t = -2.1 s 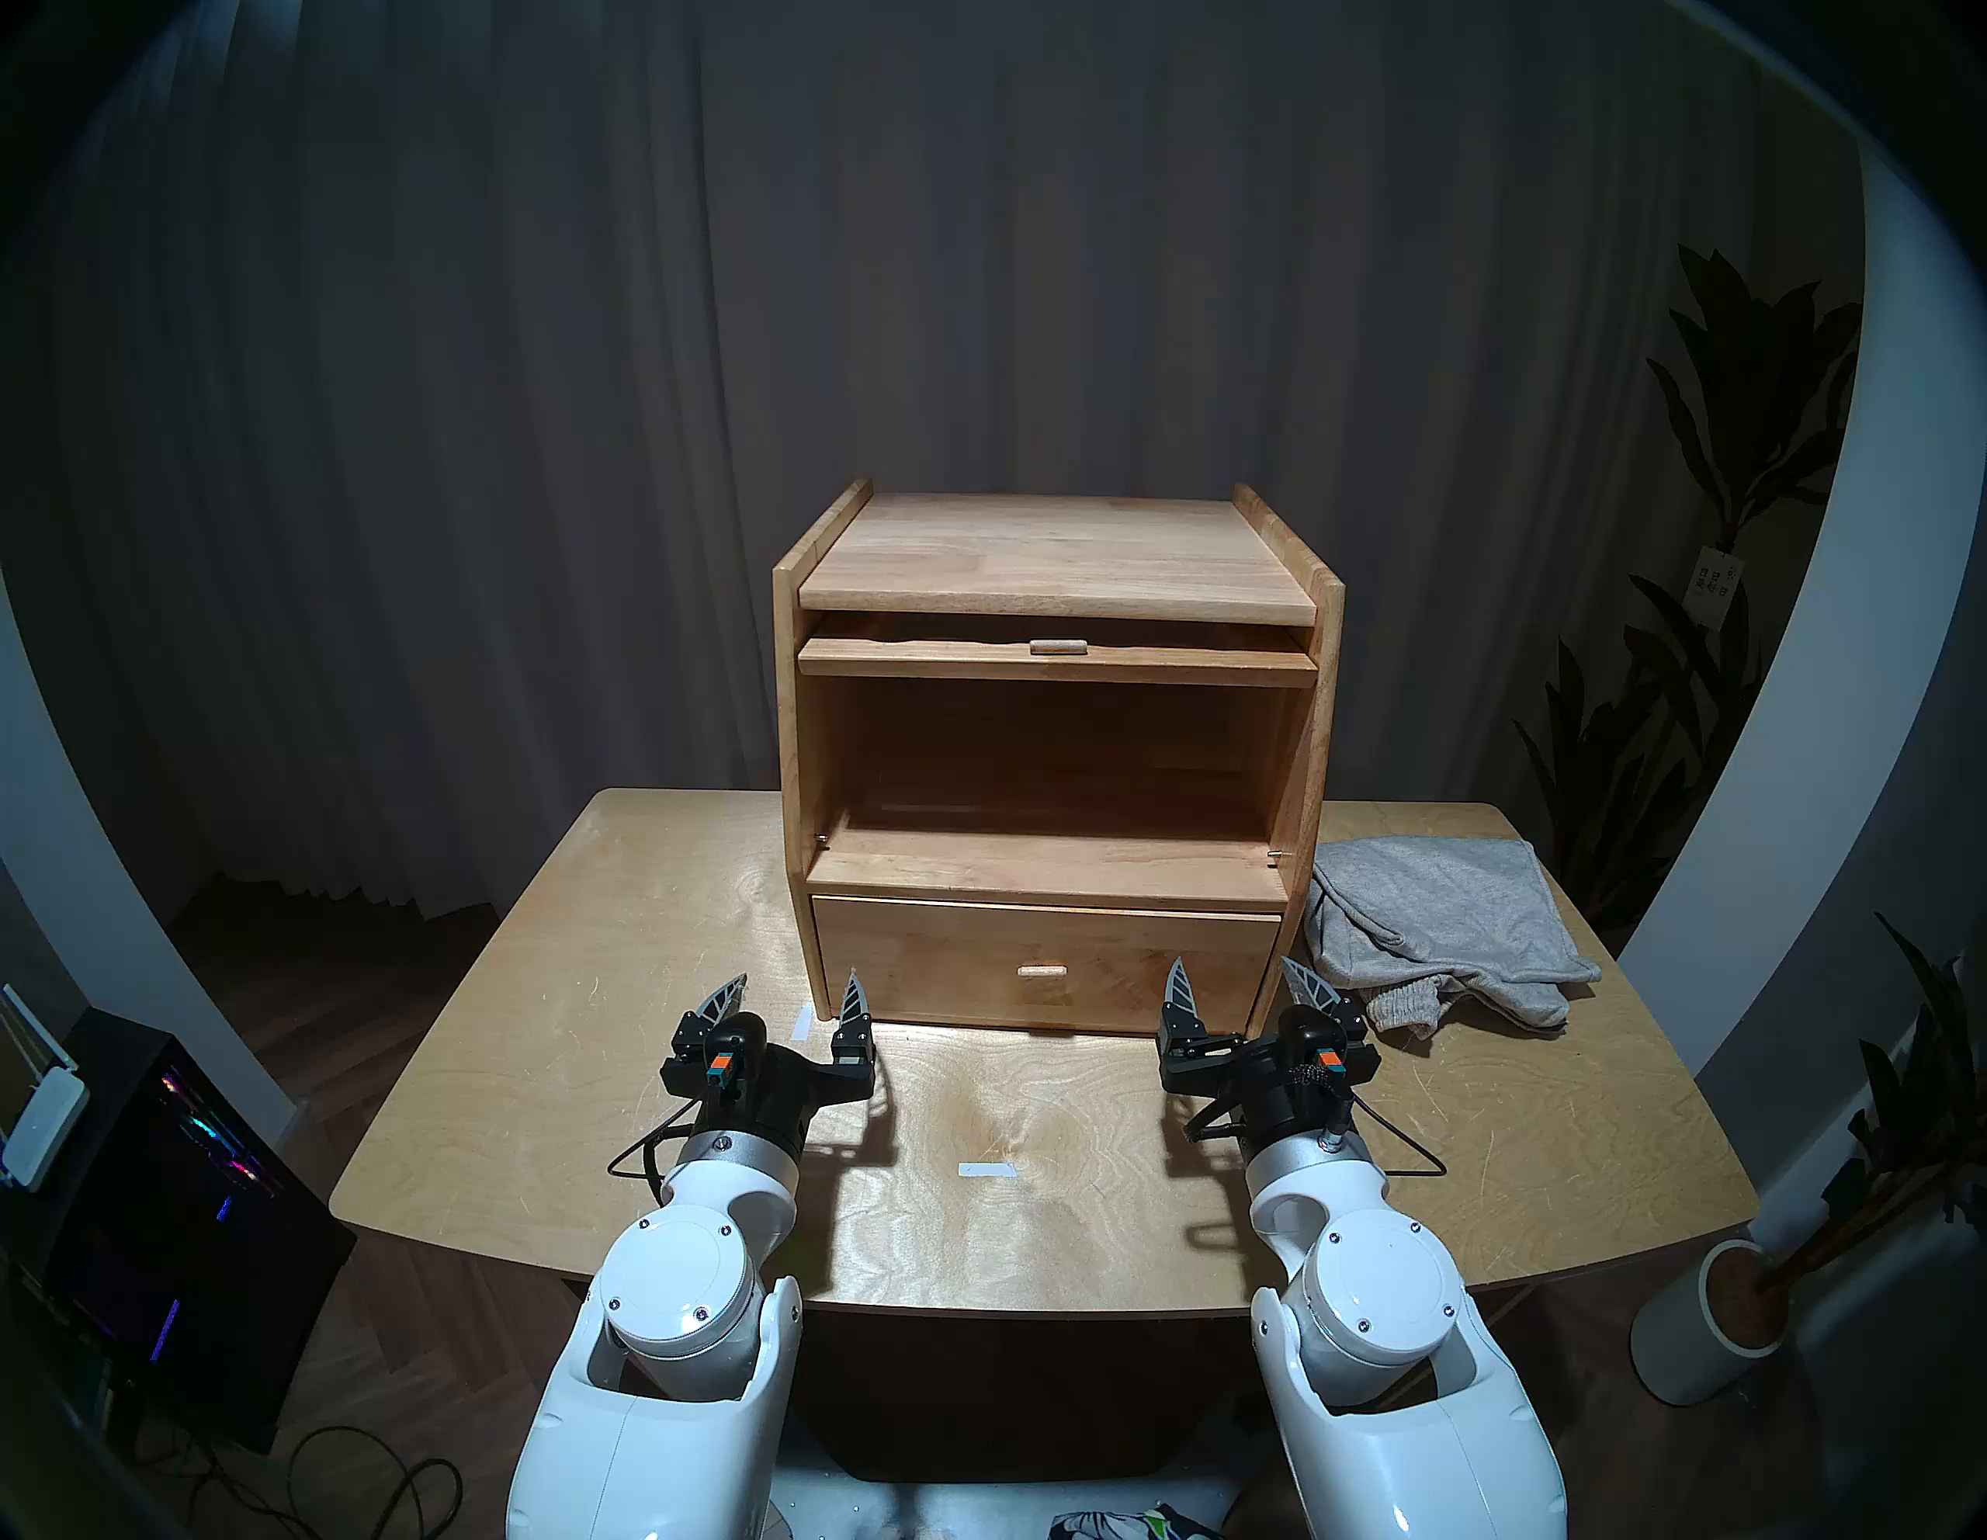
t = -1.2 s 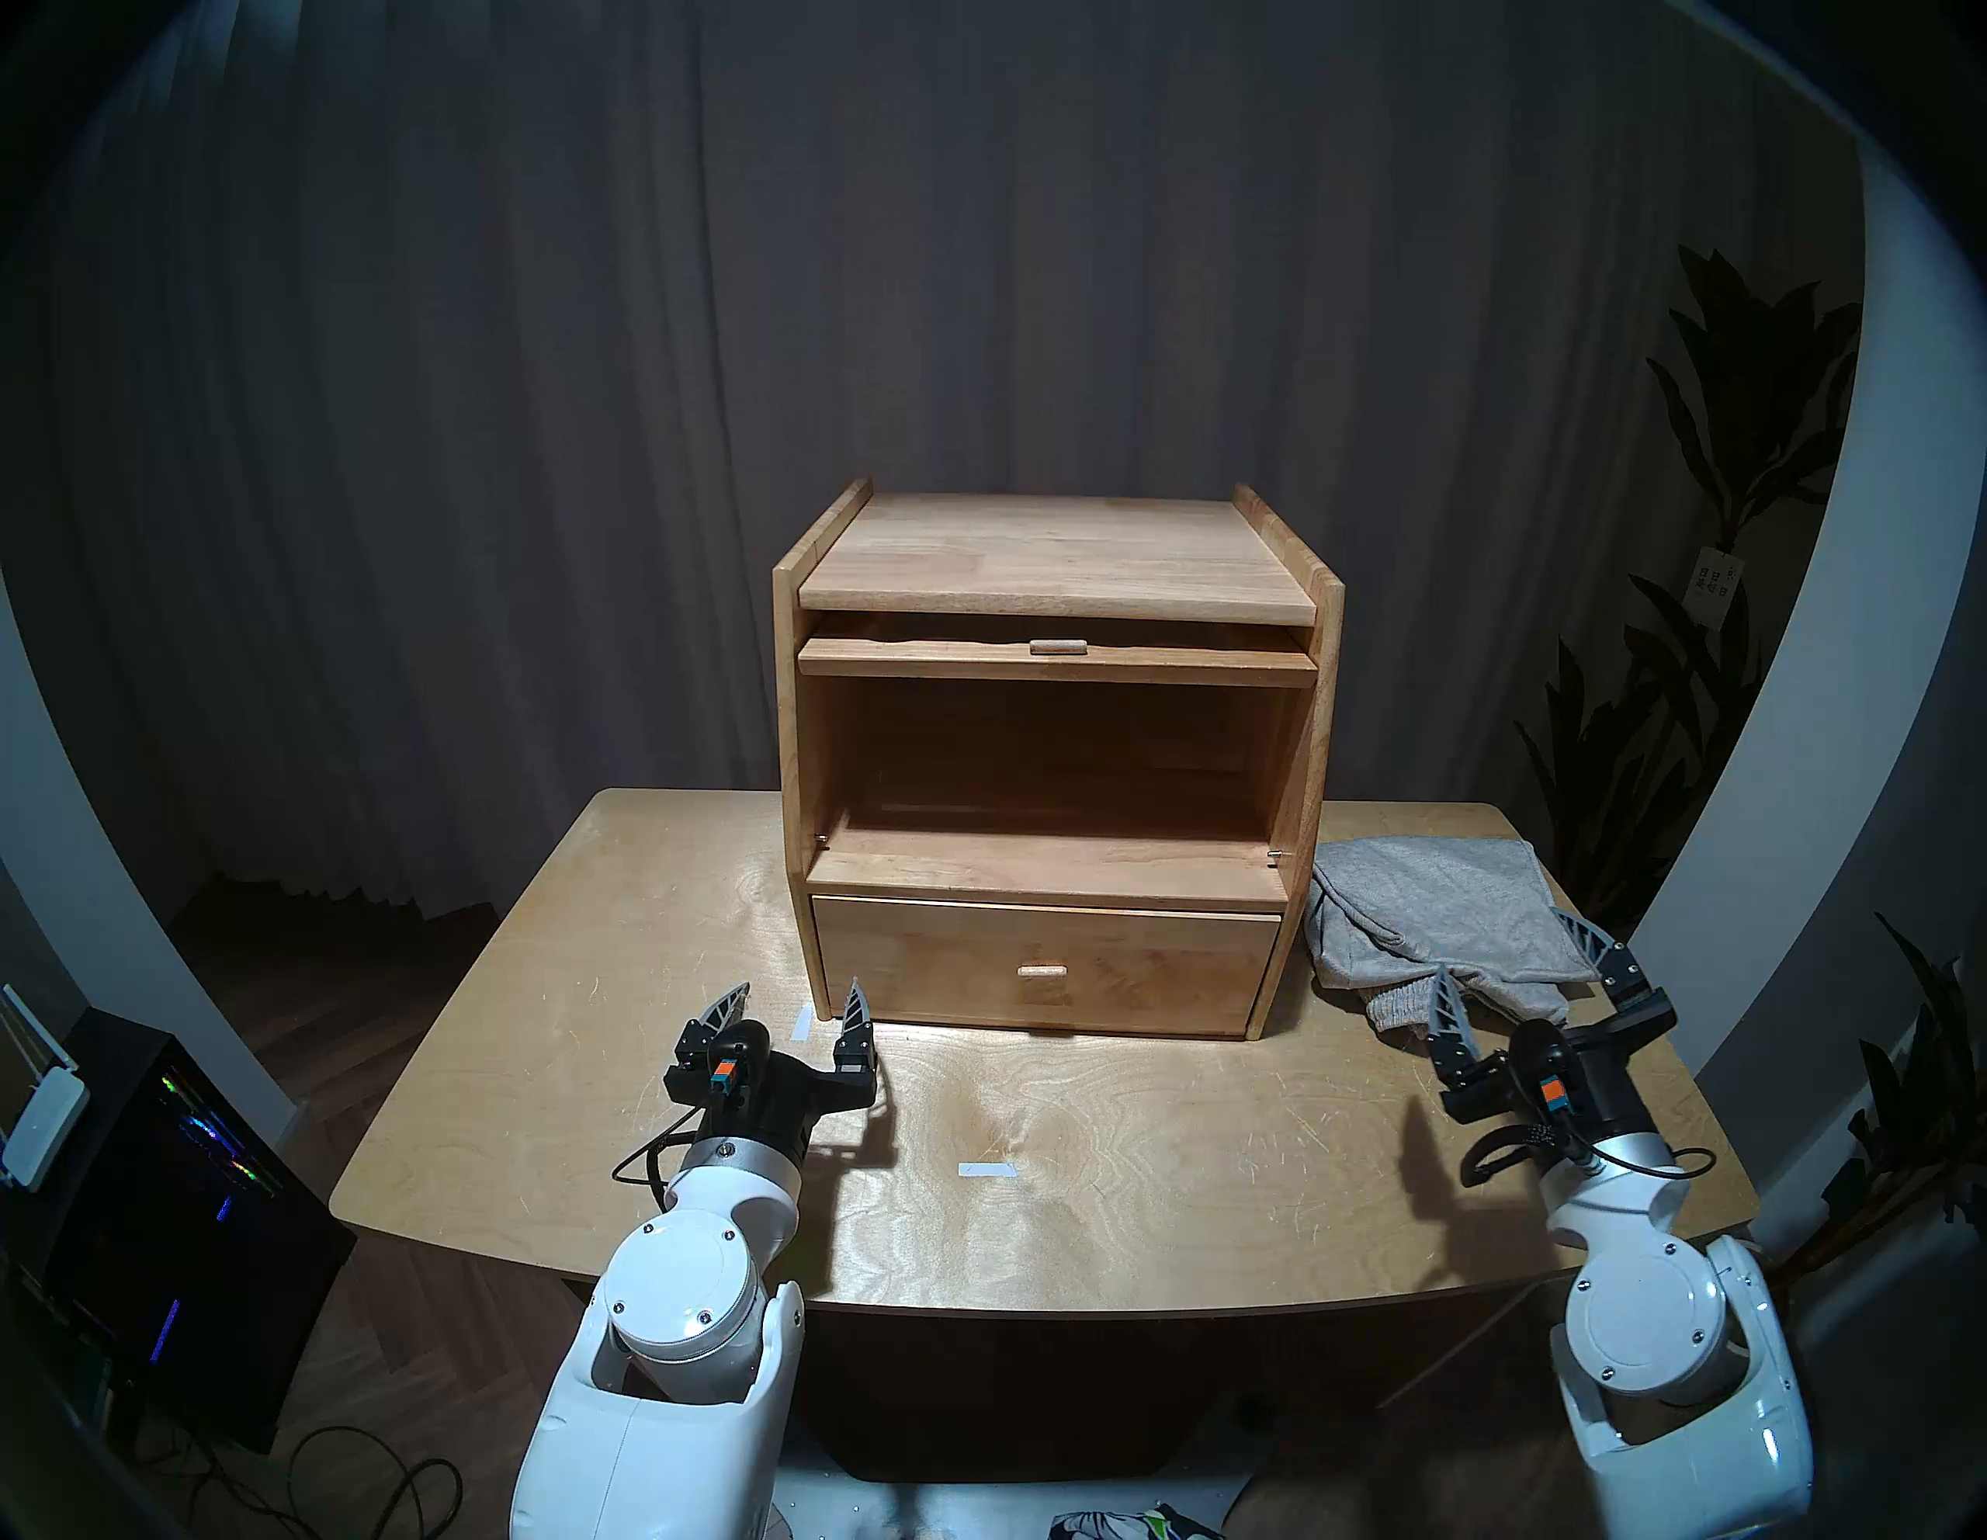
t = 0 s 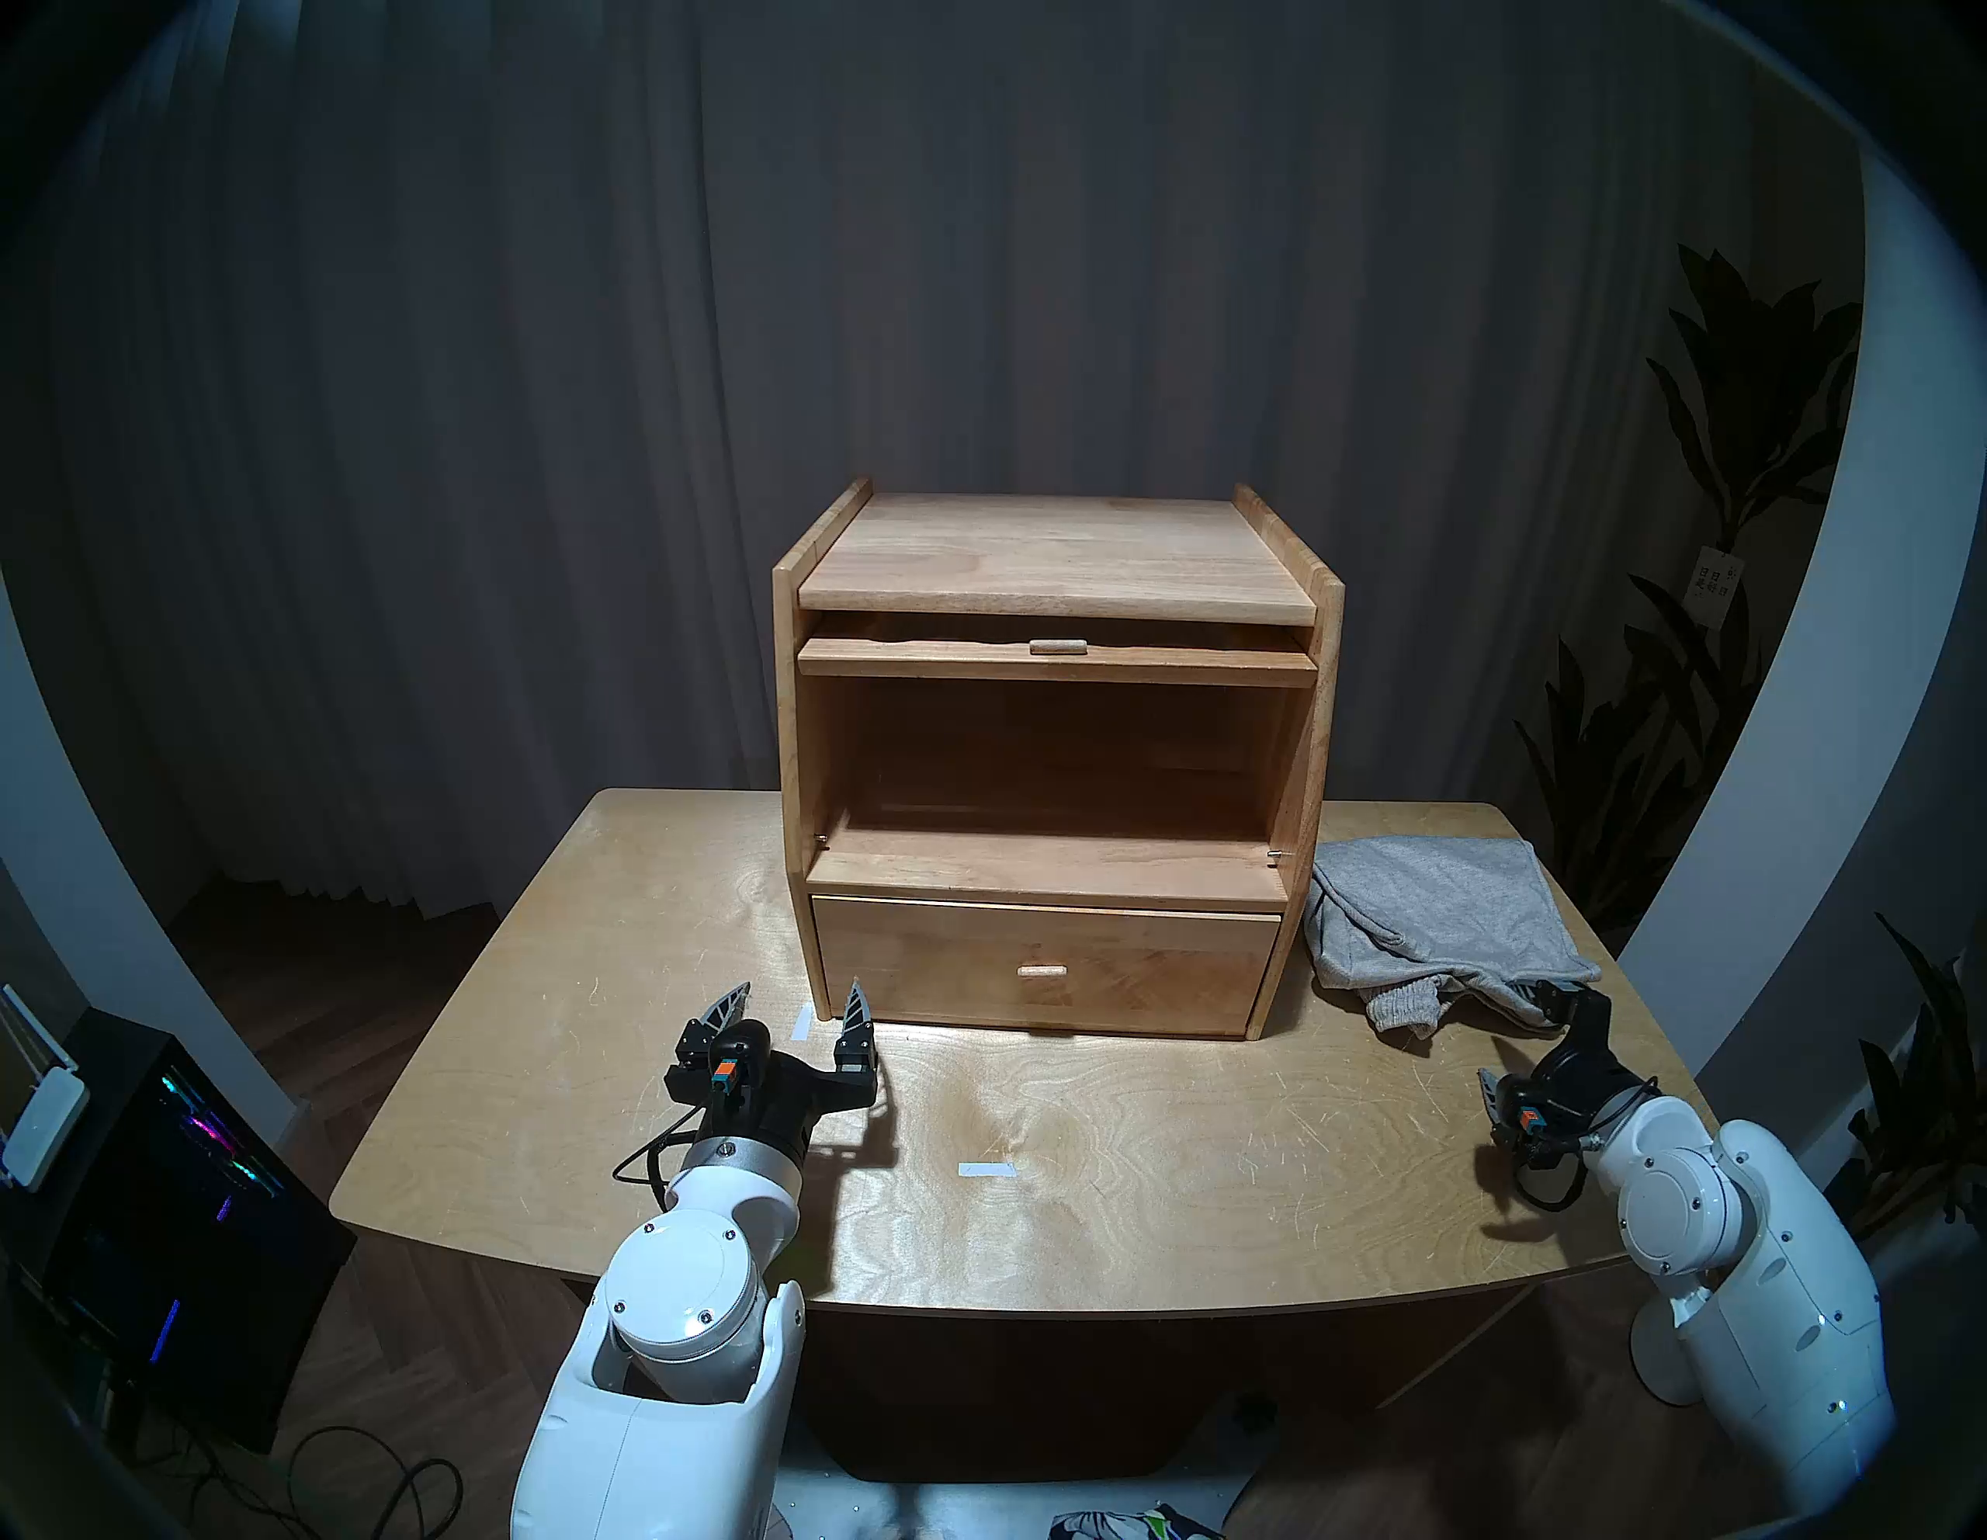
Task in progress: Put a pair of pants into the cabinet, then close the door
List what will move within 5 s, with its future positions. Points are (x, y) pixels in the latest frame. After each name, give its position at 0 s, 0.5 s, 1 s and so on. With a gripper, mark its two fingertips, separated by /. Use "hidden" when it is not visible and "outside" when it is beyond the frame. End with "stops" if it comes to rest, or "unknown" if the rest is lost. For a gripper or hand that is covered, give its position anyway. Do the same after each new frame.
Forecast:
grey pants: (1444, 928) (1443, 926) (1441, 922) (1422, 882) (1423, 765) (1426, 553) (1297, 372) (1078, 230) (833, 438) (913, 614) (1077, 761)
robot's right gripper: (1503, 987)/(1479, 1067) (1472, 949)/(1447, 1023) (1463, 912)/(1434, 982) (1435, 915)/(1433, 919) (1498, 714)/(1494, 717) (1558, 500)/(1553, 502) (1496, 273)/(1490, 275) (1315, 115)/(1306, 117) (1037, 328)/(1028, 331) (1081, 631)/(1075, 634) (1254, 722)/(1248, 724)

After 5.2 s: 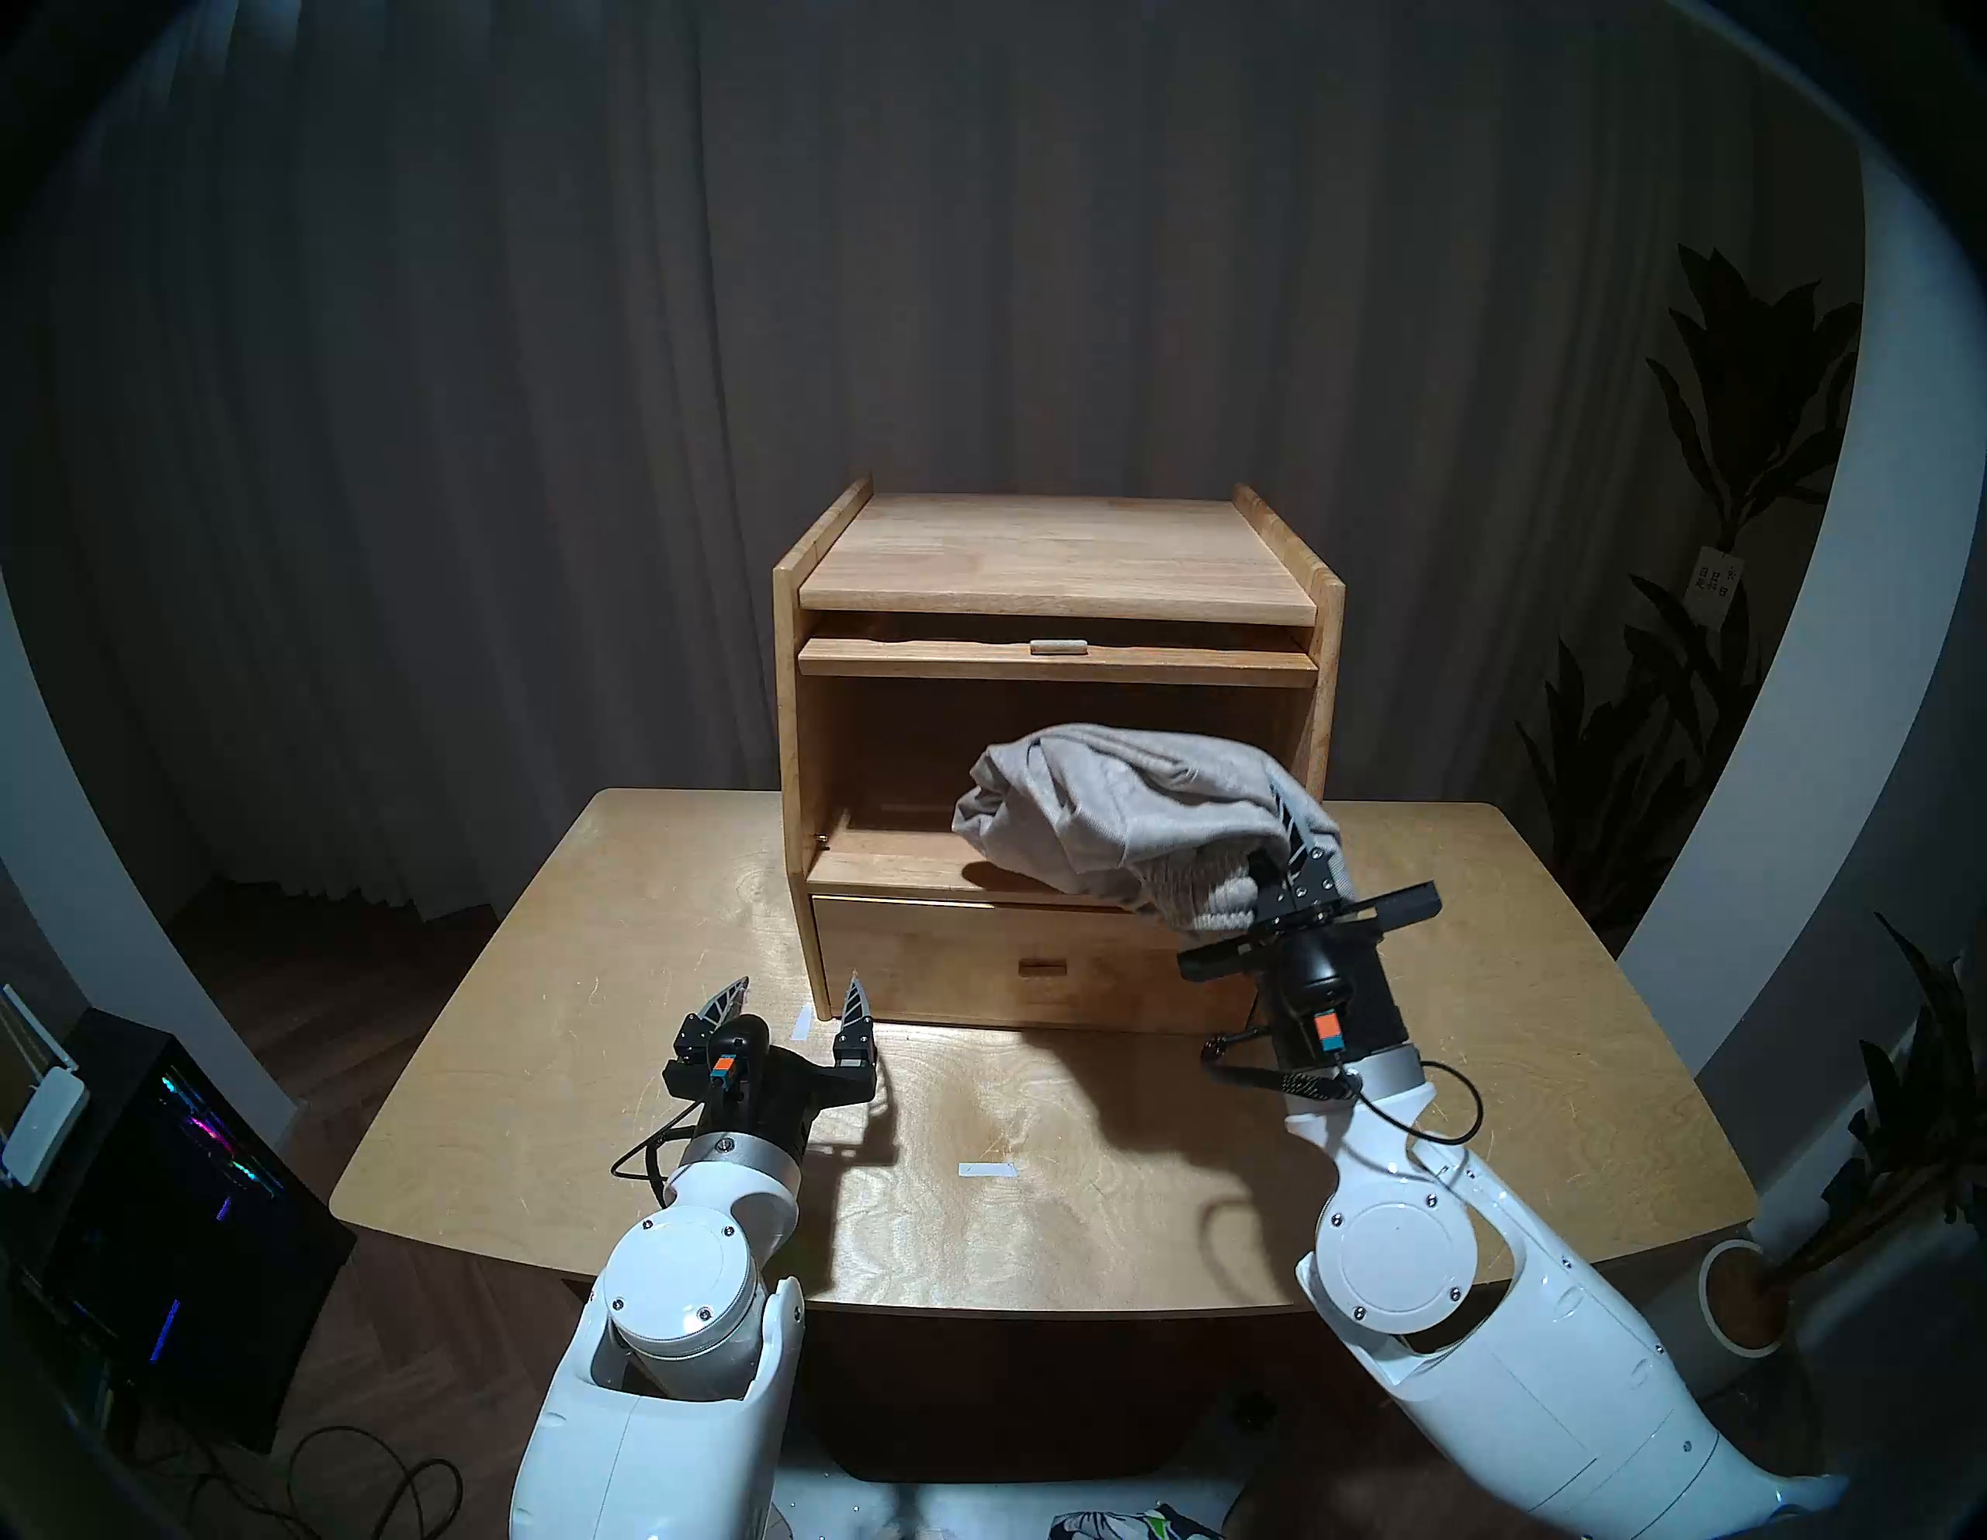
grey pants: (1143, 820) (1110, 808) (1078, 795) (1051, 782) (1056, 767) (1064, 746) stops
robot's right gripper: (1251, 785)/(1245, 787) (1152, 777)/(1147, 779) (1130, 753)/(1126, 754) (1094, 729)/(1090, 730) (1092, 728)/(1088, 729) (1095, 694)/(1091, 695) (1106, 671)/(1101, 672) (1176, 741)/(1081, 751) (1089, 780)/(982, 796) (963, 688)/(823, 723) (1375, 389)/(1199, 367)

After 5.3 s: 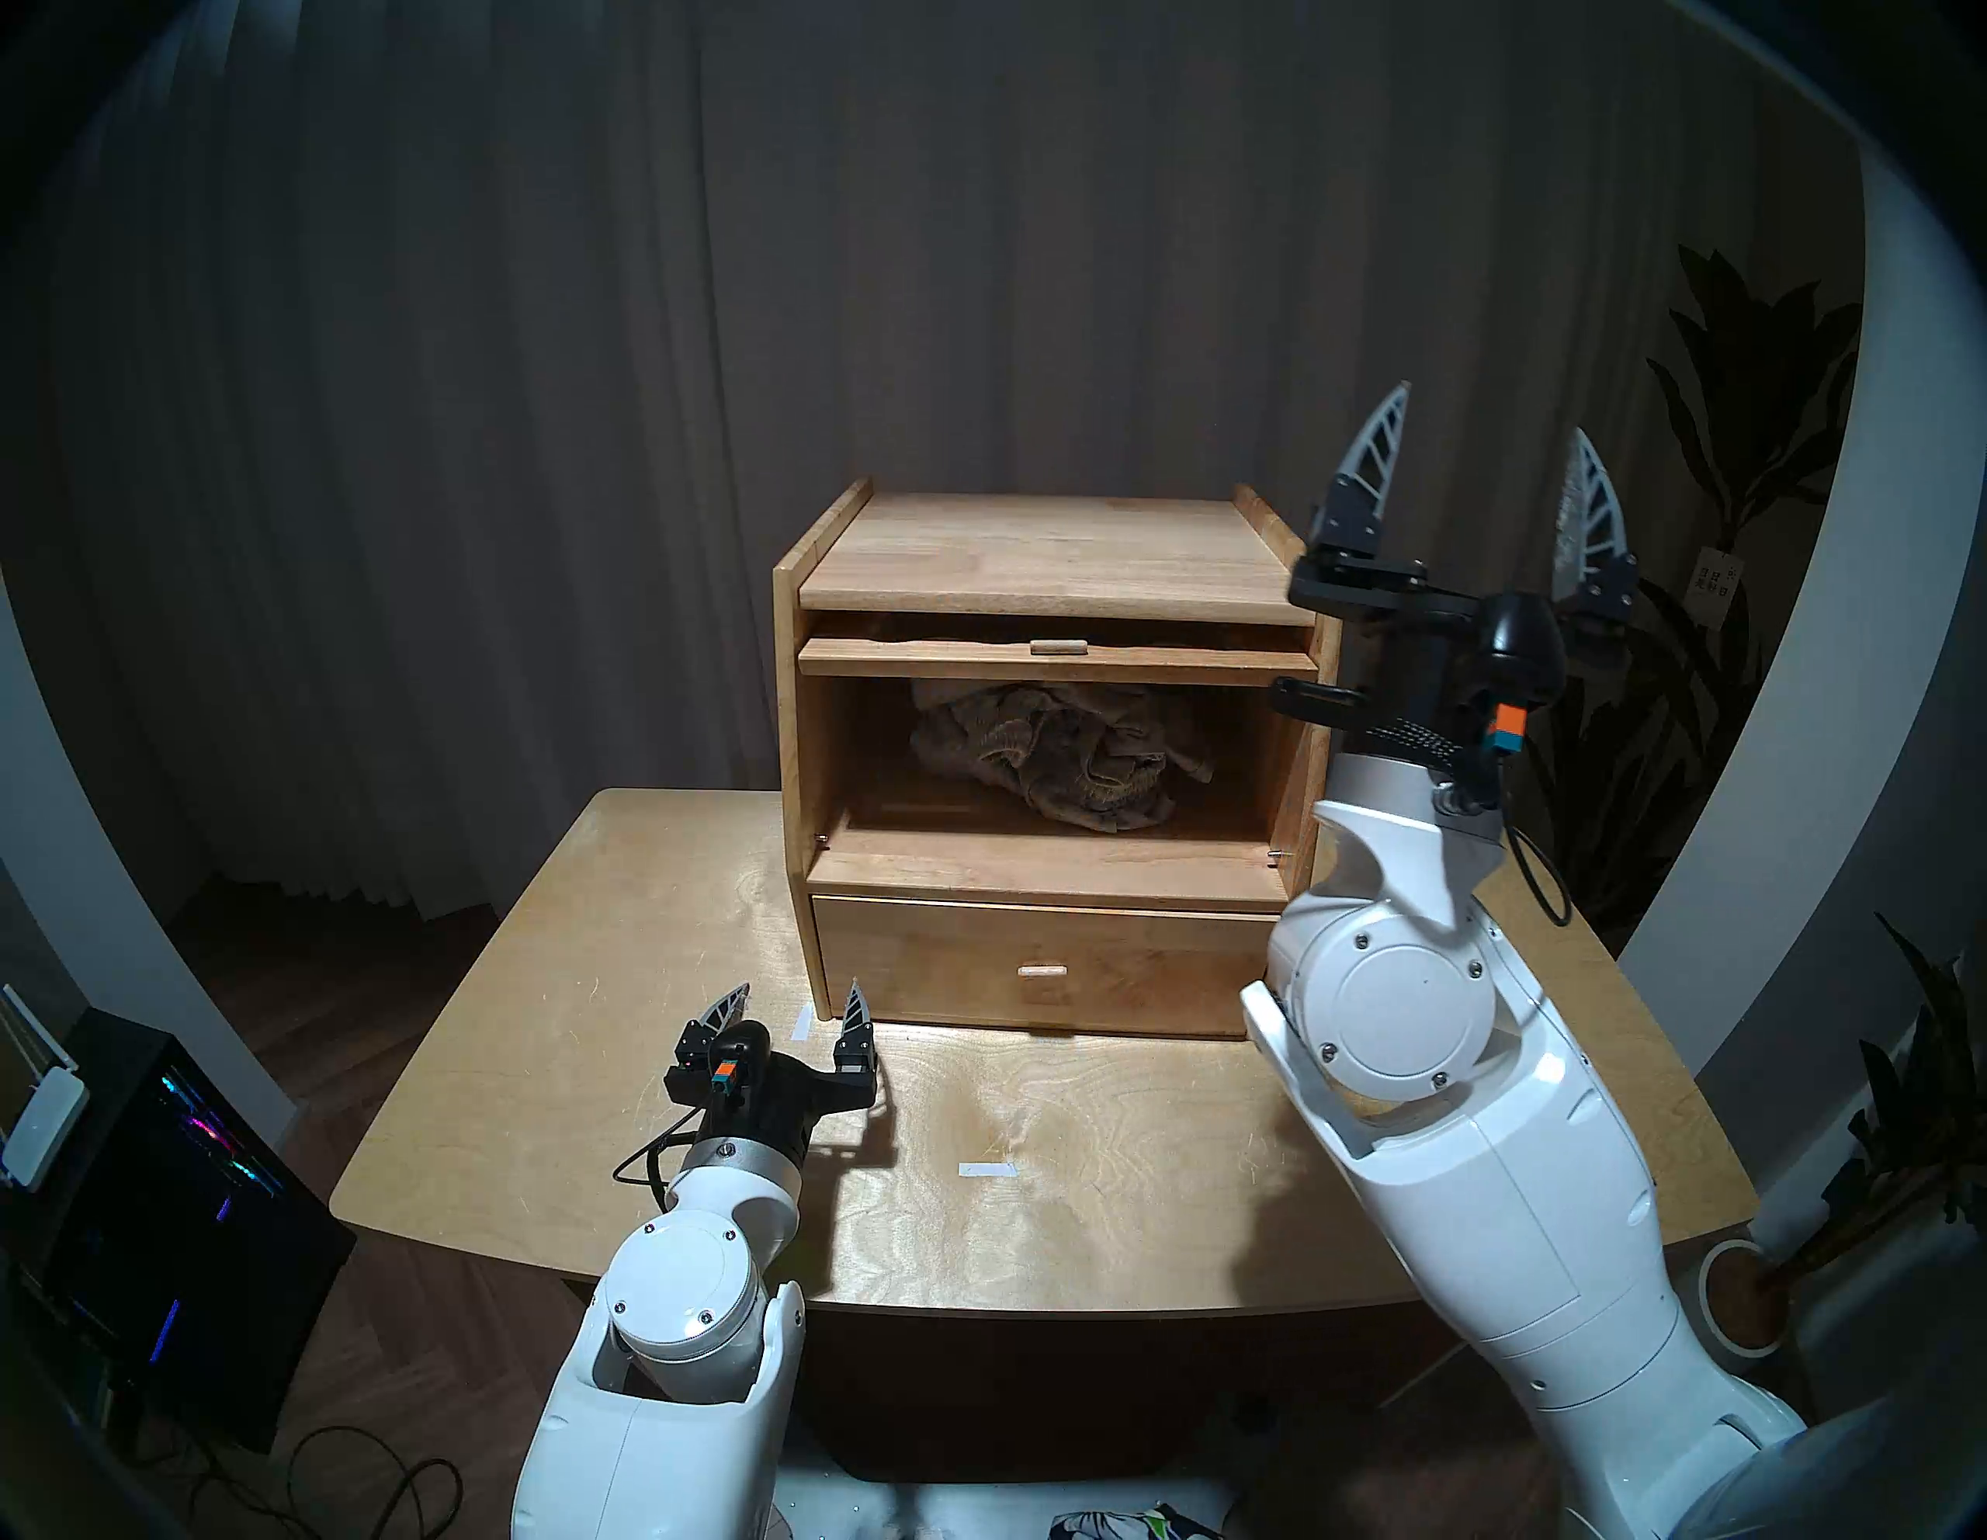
robot's left gripper: (756, 988)/(850, 990) (756, 988)/(850, 990) (755, 985)/(850, 986) (802, 958)/(902, 970) (802, 903)/(911, 942) (790, 887)/(872, 954) (818, 847)/(869, 925) (848, 855)/(902, 939) (829, 755)/(842, 838) (887, 681)/(890, 774) (936, 651)/(936, 748)
robot's right gripper: (1595, 446)/(1435, 399) (1726, 738)/(1613, 688) (1626, 823)/(1528, 790) (1529, 819)/(1436, 807) (1514, 799)/(1425, 791) stops

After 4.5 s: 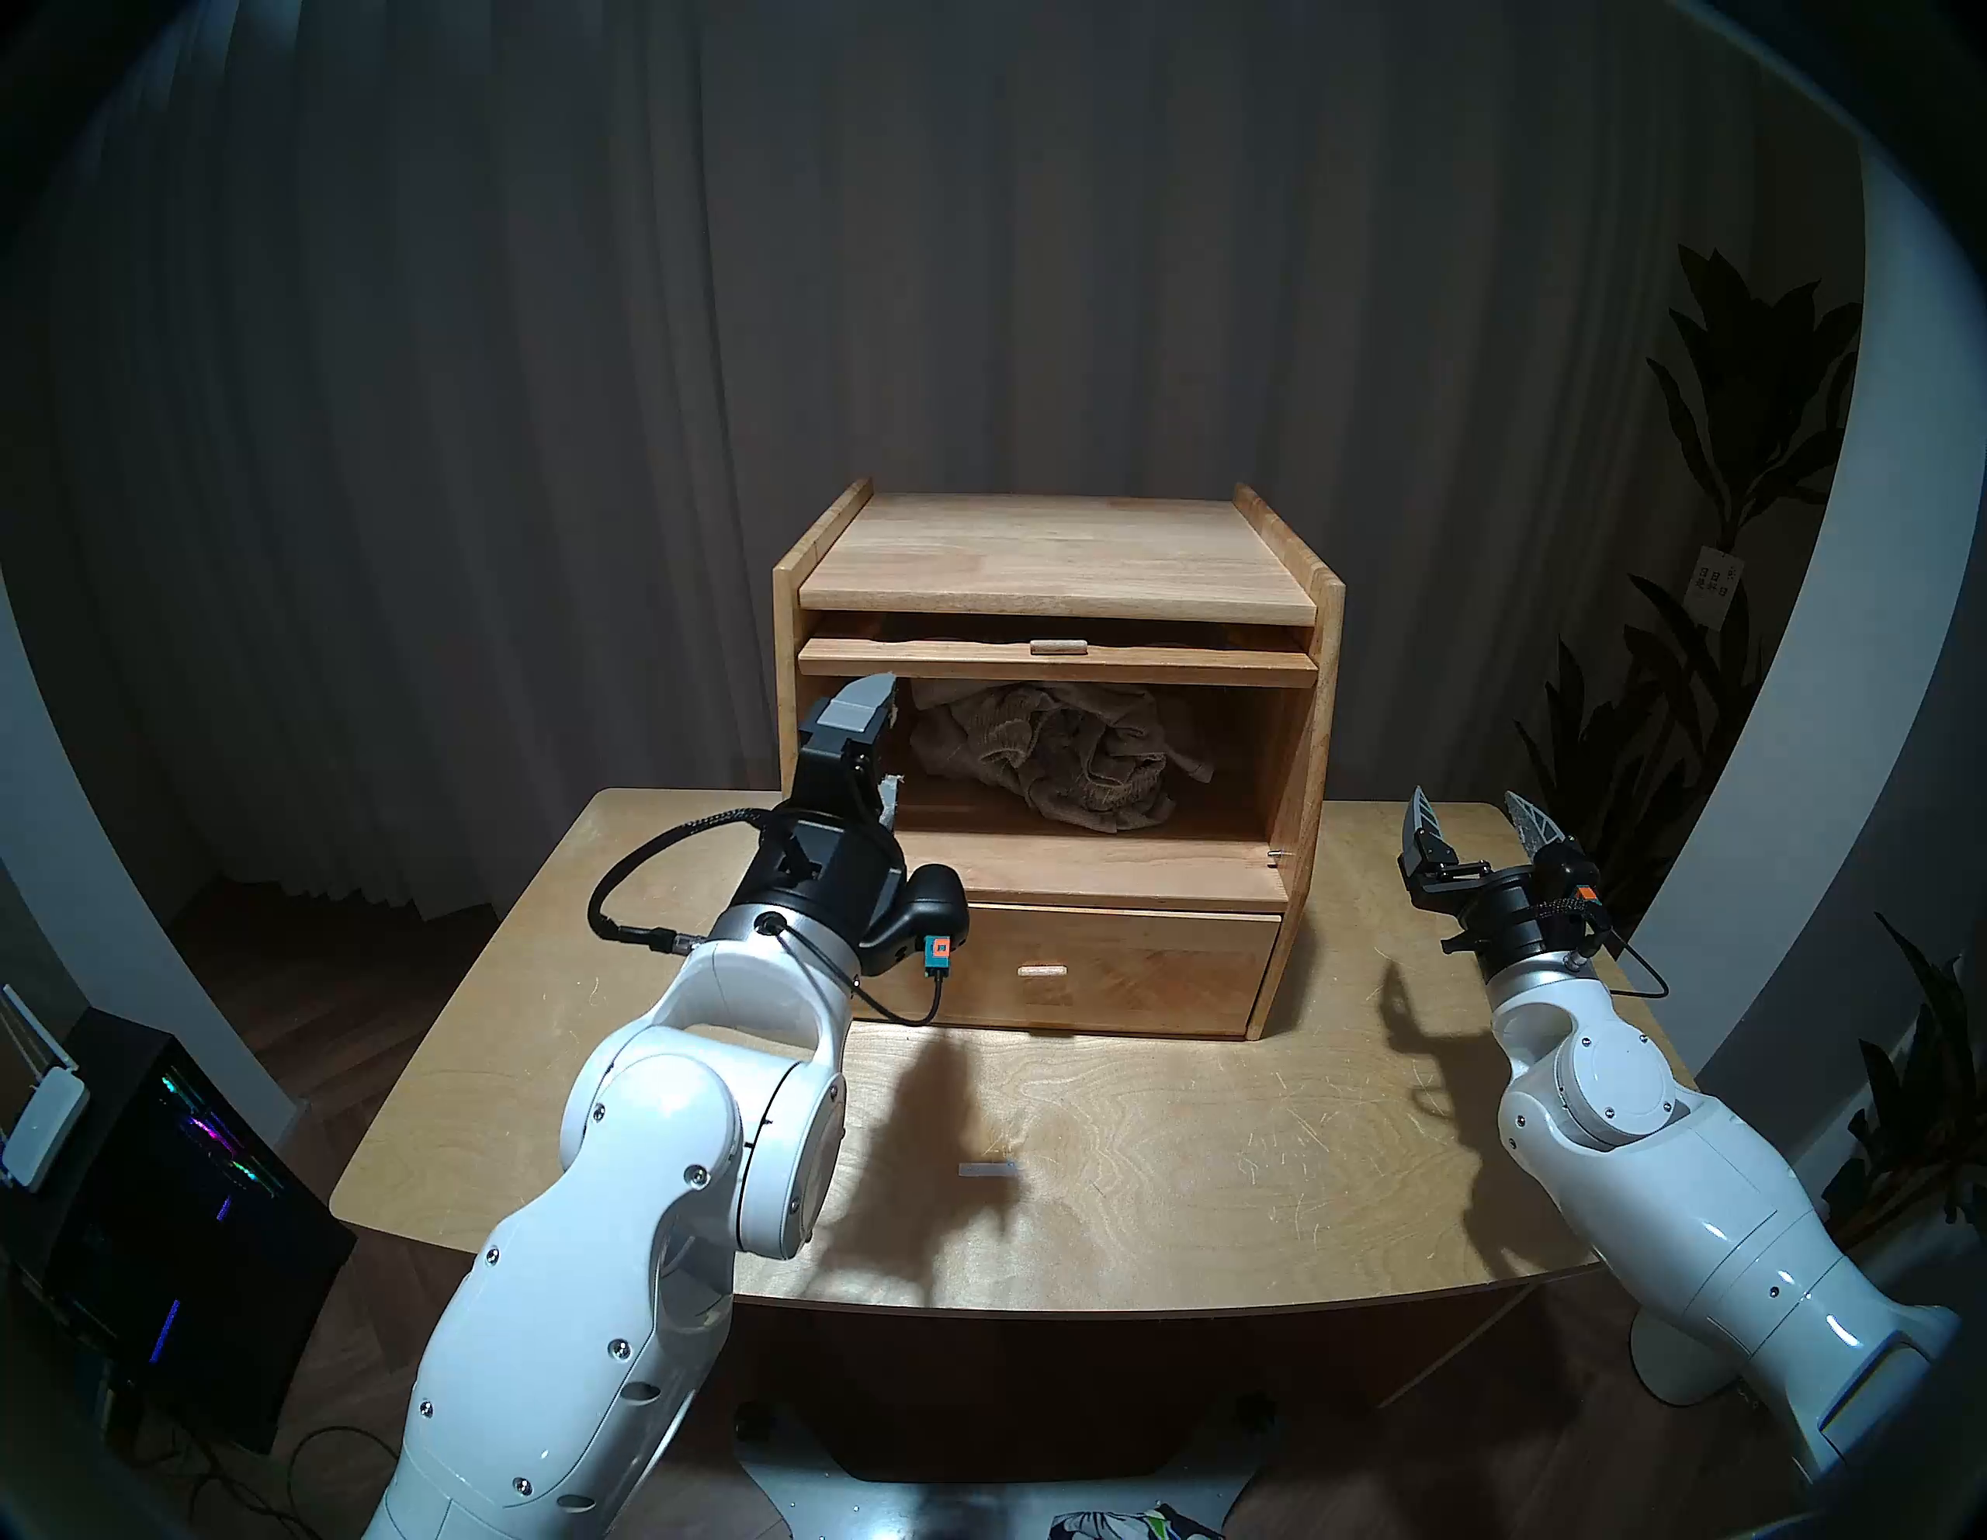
robot's left gripper: (887, 681)/(890, 774) (936, 651)/(936, 748) (930, 637)/(926, 730) (942, 619)/(932, 709) (959, 613)/(954, 635) (976, 633)/(974, 651) (940, 644)/(938, 651) (943, 668)/(941, 675) (887, 649)/(886, 652) (944, 584)/(932, 688) (891, 602)/(884, 698)

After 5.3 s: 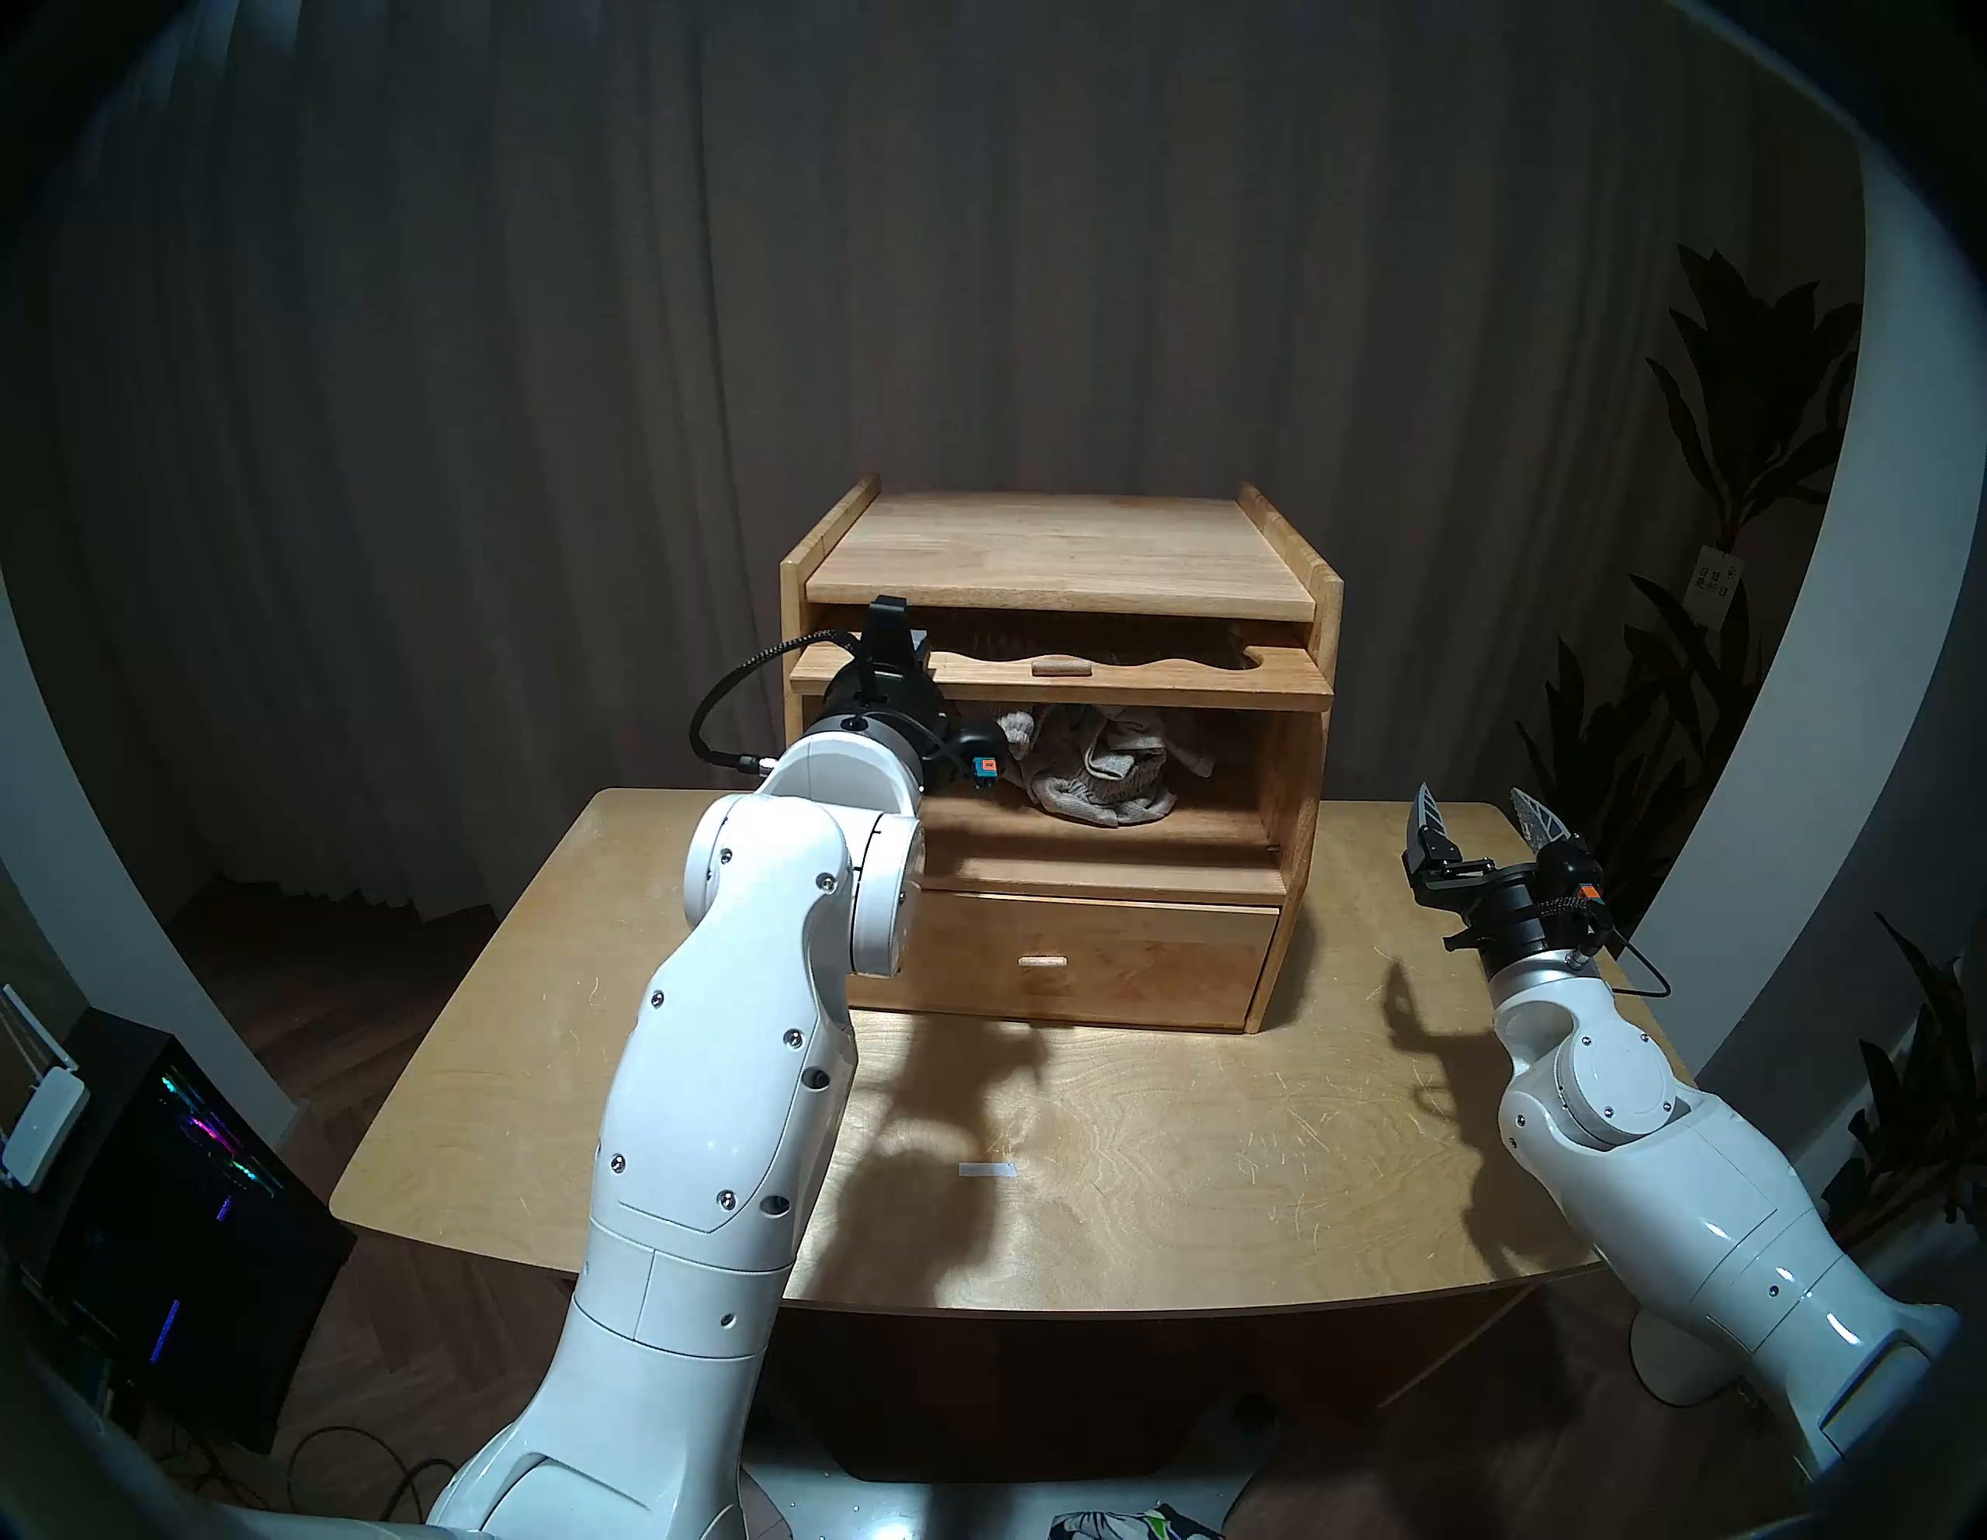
wooden cabinet door with wavy glass window: (1062, 633) (1064, 641) (1066, 648) (1068, 655) (1067, 673) (1065, 691) (1065, 695) (1059, 745) stops
robot's left gripper: (922, 591)/(918, 685) (927, 636)/(928, 659) (895, 657)/(897, 671) (904, 667)/(905, 680) (892, 692)/(892, 705) (879, 710)/(879, 723) (841, 733)/(841, 740) (672, 781)/(674, 783) (637, 867)/(639, 870) (667, 785)/(670, 788) (657, 680)/(661, 683)
robot's right gripper: (1509, 790)/(1423, 785) (1510, 790)/(1423, 785) (1510, 790)/(1423, 785) (1510, 789)/(1424, 784) (1510, 789)/(1424, 784) (1510, 789)/(1424, 784) (1510, 789)/(1423, 784) (1509, 790)/(1423, 785) (1508, 793)/(1422, 789) (1508, 795)/(1422, 790) (1542, 714)/(1452, 710)

